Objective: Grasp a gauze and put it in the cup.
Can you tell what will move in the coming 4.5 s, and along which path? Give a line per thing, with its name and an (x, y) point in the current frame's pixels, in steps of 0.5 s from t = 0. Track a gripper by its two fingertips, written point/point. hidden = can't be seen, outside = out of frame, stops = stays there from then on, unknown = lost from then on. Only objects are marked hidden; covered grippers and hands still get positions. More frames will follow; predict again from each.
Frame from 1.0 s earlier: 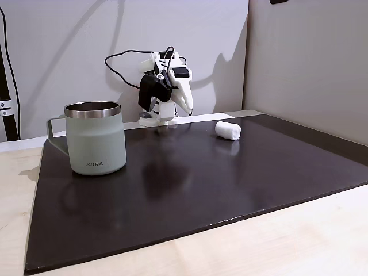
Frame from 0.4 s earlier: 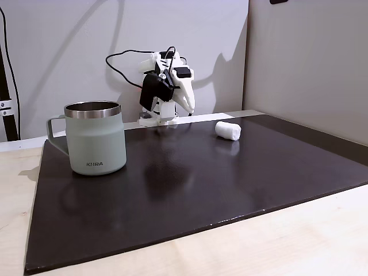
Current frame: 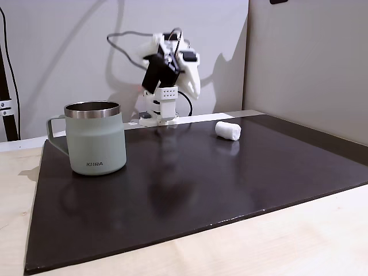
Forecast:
white gauze roll: (228, 131) (228, 131) (228, 131) (228, 131) (228, 131) (225, 130) (220, 89) (158, 68) (112, 60) hidden
white robot gripper: (195, 99)/(198, 98) (220, 98)/(234, 93) (218, 105)/(240, 105) (216, 116)/(239, 118) (218, 133)/(238, 133) (218, 136)/(233, 135) (213, 98)/(228, 96) (152, 78)/(161, 76) (102, 75)/(108, 70) (88, 85)/(97, 78)

